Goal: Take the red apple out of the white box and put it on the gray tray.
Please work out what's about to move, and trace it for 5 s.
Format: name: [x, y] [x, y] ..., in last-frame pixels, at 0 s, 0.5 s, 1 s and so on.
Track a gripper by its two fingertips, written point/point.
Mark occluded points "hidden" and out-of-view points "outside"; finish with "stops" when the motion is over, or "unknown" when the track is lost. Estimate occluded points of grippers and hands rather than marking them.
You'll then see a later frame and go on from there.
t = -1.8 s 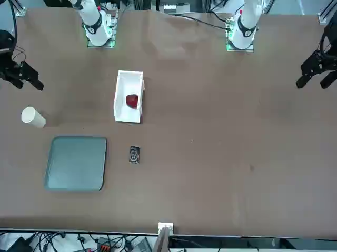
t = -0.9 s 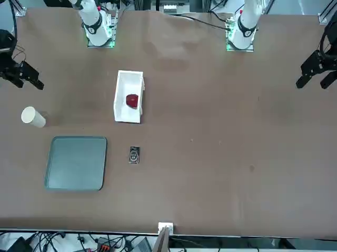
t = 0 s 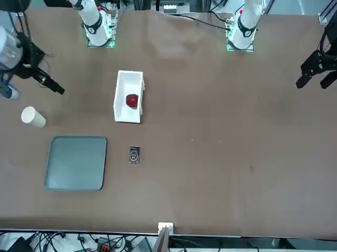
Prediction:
left gripper: [63, 93]/[55, 90] [77, 101]/[69, 102] [78, 105]/[70, 106] [79, 108]/[70, 110] [81, 111]/[72, 113] [86, 113]/[77, 114] [95, 113]/[87, 114] [108, 111]/[101, 113] [117, 109]/[112, 112] [123, 106]/[119, 110] [126, 105]/[121, 109]

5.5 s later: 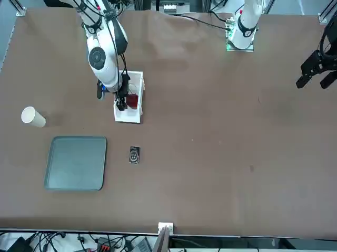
red apple: [132, 101] [132, 101] [132, 101] [132, 101] [132, 100] [132, 99] [132, 99] [129, 92] [120, 84] [98, 90] [83, 114]
left gripper: [126, 106]/[122, 110] [129, 106]/[124, 110] [130, 106]/[126, 110] [131, 104]/[127, 110] [132, 97]/[127, 109] [132, 96]/[127, 109] [131, 96]/[127, 108] [128, 89]/[124, 101] [118, 80]/[113, 94] [94, 84]/[90, 101] [79, 108]/[76, 125]

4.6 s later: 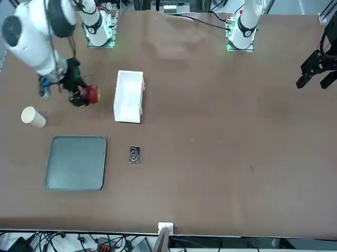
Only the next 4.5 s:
red apple: [92, 94] [80, 120] [71, 137] [68, 141] [69, 147] [69, 152] [69, 157] stops
left gripper: [88, 88]/[83, 105] [76, 115]/[73, 132] [68, 132]/[68, 149] [66, 135]/[69, 151] [68, 140]/[71, 154] [66, 146]/[70, 156] [65, 152]/[68, 158] [58, 142]/[60, 146] [55, 124]/[58, 131] [42, 97]/[47, 108]

